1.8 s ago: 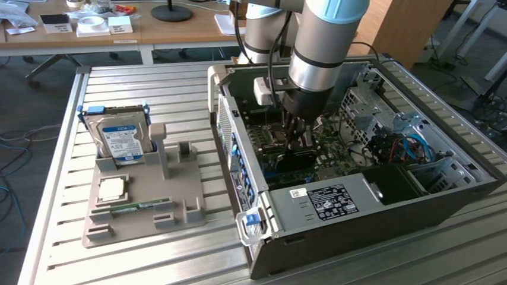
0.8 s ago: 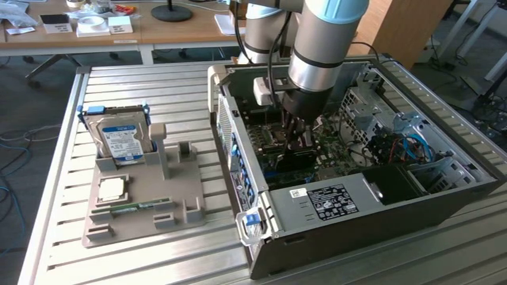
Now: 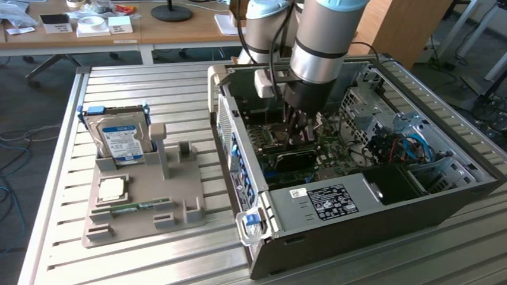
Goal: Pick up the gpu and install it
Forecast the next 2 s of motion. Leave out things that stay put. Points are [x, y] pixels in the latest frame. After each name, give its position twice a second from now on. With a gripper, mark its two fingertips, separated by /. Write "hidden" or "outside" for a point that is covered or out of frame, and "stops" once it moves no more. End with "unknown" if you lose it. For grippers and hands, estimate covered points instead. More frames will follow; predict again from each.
gripper: [290, 147]/[290, 147] [291, 142]/[291, 142] [293, 136]/[293, 136] [295, 129]/[295, 130] [296, 126]/[296, 126]

